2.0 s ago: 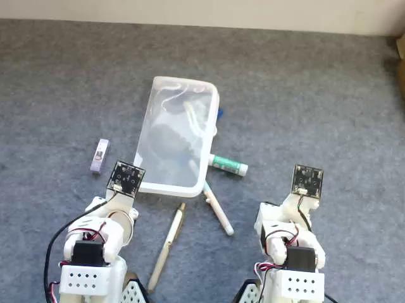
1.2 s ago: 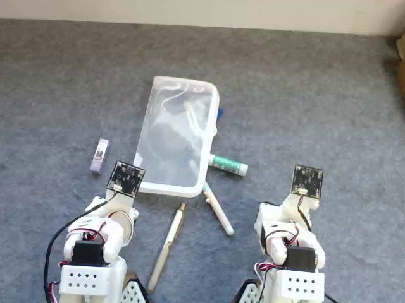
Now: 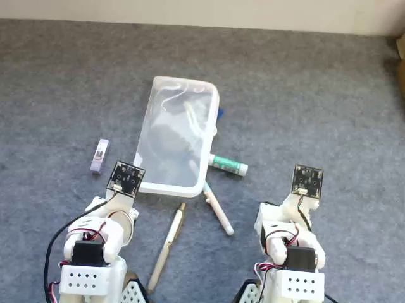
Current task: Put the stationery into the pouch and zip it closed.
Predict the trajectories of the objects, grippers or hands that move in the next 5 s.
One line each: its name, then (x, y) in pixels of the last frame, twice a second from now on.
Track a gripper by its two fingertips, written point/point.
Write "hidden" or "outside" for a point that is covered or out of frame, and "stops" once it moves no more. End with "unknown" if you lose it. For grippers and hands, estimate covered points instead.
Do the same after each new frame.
translucent mesh zipper pouch: (175, 136) (175, 136) (175, 136) (175, 136) (175, 136) (175, 136) (175, 136) (175, 136) (173, 137) (164, 139) (160, 137)
left gripper: (110, 218)/(116, 219) (110, 218)/(116, 219) (112, 218)/(119, 220) (99, 216)/(105, 217) (90, 213)/(97, 213) stops
right gripper: (276, 212)/(282, 213) (276, 212)/(282, 213) (276, 212)/(282, 213) (279, 204)/(285, 205) (280, 175)/(287, 174) (265, 158)/(277, 156) (246, 141)/(266, 138) (225, 129)/(247, 125) (216, 125)/(236, 122) (206, 124)/(221, 121) (204, 123)/(214, 121)

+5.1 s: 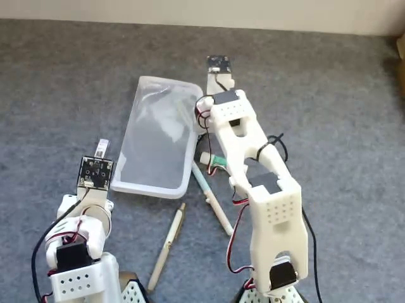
translucent mesh zipper pouch: (159, 137) (153, 133) (148, 129) (143, 129) (141, 133) (141, 136) (143, 140) stops
white coiled cable zipper pull: (193, 116) (203, 116) (213, 116) (225, 119) (237, 129) (242, 155) (241, 194) (240, 201) stops
right gripper: (204, 123)/(212, 121) (212, 120)/(220, 118) (219, 117)/(227, 115) (231, 119)/(239, 117) (249, 129)/(257, 127) (261, 147)/(275, 142) (268, 171)/(294, 160) (250, 181)/(281, 169) (236, 187)/(265, 174) (224, 193)/(250, 180) (223, 193)/(244, 182)

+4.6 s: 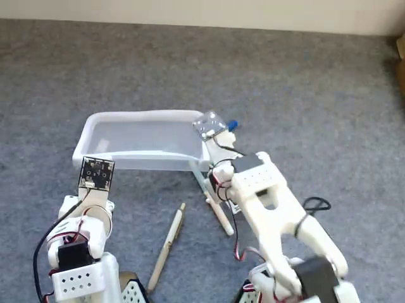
translucent mesh zipper pouch: (143, 140) (143, 140) (143, 140) (143, 140) (136, 139) (128, 134) (121, 133) (115, 132) (112, 134) (109, 135) (105, 135)
left gripper: (92, 213)/(98, 213) (92, 213)/(98, 213) (92, 213)/(98, 213) (92, 213)/(98, 213) (89, 205)/(99, 206) (81, 174)/(110, 172) (83, 173)/(127, 174) (86, 172)/(141, 174) (90, 169)/(140, 170) (93, 165)/(139, 166) (94, 165)/(130, 165)
right gripper: (222, 194)/(247, 181) (223, 192)/(243, 182) (224, 191)/(238, 183) (223, 187)/(232, 182) (204, 173)/(212, 168) (180, 156)/(187, 151) (165, 155)/(172, 149) (152, 155)/(159, 150) (148, 162)/(156, 156) (145, 168)/(153, 162) (147, 170)/(155, 163)

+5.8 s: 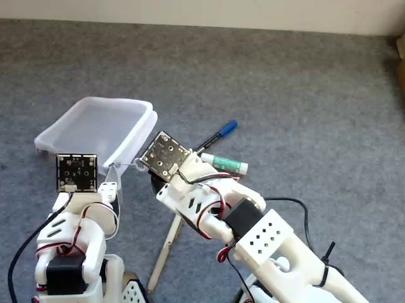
translucent mesh zipper pouch: (99, 133) (124, 132) (127, 131) (127, 131) (127, 131) (134, 133) (141, 136) (139, 140) (127, 148) (122, 153) (120, 156)
white coiled cable zipper pull: hidden hidden hidden (206, 160) (215, 155) (212, 164) (209, 173) (207, 180) (202, 200) (199, 213) (199, 215)
left gripper: (94, 165)/(114, 165) (91, 166)/(100, 166) (89, 167)/(95, 167) (89, 167)/(95, 167) (90, 169)/(97, 169) (92, 171)/(98, 171) (93, 173)/(100, 173) (92, 175)/(99, 175) (86, 177)/(92, 177) (81, 179)/(87, 179) (80, 182)/(86, 182)
right gripper: (153, 170)/(160, 163) (165, 158)/(172, 152) (177, 151)/(185, 145) (185, 146)/(192, 140) (195, 141)/(202, 136) (192, 150)/(200, 145) (190, 160)/(198, 154) (188, 167)/(196, 161) (201, 166)/(231, 149) (211, 166)/(253, 143) (209, 167)/(245, 147)

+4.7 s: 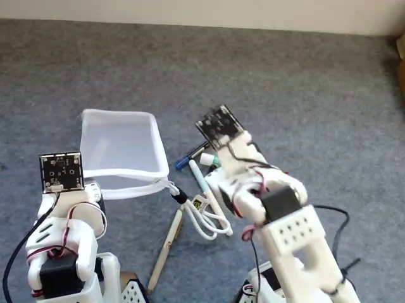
translucent mesh zipper pouch: (121, 154) (120, 157) (118, 158) (117, 158) (117, 159) (116, 160) (114, 152) (113, 137) (113, 126) (114, 118) (114, 110)
green and white glue stick: (225, 164) hidden hidden (225, 165) (224, 166) (222, 167) (222, 168) (224, 168) (211, 154) (189, 130) (166, 106)
white coiled cable zipper pull: (199, 213) (198, 216) (197, 216) (197, 215) (194, 215) (190, 216) (186, 200) (183, 173) hidden hidden hidden
left gripper: (80, 180)/(87, 180) (80, 183)/(86, 183) (79, 183)/(85, 183) (78, 183)/(85, 183) (77, 182)/(83, 182) (75, 180)/(81, 180) (72, 164)/(79, 164) (69, 139)/(76, 139) (68, 124)/(74, 124) (68, 117)/(74, 117) (67, 110)/(74, 110)
right gripper: (212, 167)/(252, 145) (207, 167)/(240, 148) (207, 167)/(235, 151) (211, 168)/(232, 155) (213, 166)/(228, 156) (211, 162)/(224, 155) (211, 160)/(224, 154) (213, 160)/(225, 154) (199, 146)/(213, 139) (174, 123)/(192, 115) (150, 100)/(170, 91)

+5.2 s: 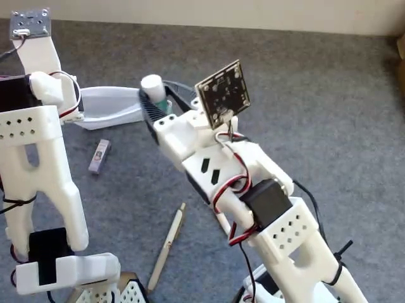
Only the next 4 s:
translucent mesh zipper pouch: (115, 107) (115, 107) (115, 107) (115, 107) (115, 107) (115, 107) (93, 100) (75, 88) (61, 82)
green and white glue stick: (158, 96) (142, 92) (126, 89) (119, 88) (113, 95) (117, 112) (95, 106) (74, 93) (61, 86)
white coiled cable zipper pull: hidden hidden hidden hidden (173, 121) (173, 123) (150, 110) (139, 100) (128, 93)
left gripper: (67, 107)/(73, 107) (67, 107)/(73, 107) (67, 107)/(73, 107) (67, 107)/(73, 107) (67, 107)/(73, 107) (67, 107)/(73, 107) (48, 106)/(54, 105) (30, 103)/(36, 101) (16, 98)/(23, 96)
right gripper: (140, 90)/(162, 81) (126, 85)/(147, 76) (111, 80)/(131, 71) (105, 80)/(125, 71) (96, 87)/(115, 77) (90, 97)/(113, 78) (98, 104)/(122, 80) (118, 133)/(147, 113) (114, 155)/(142, 136)

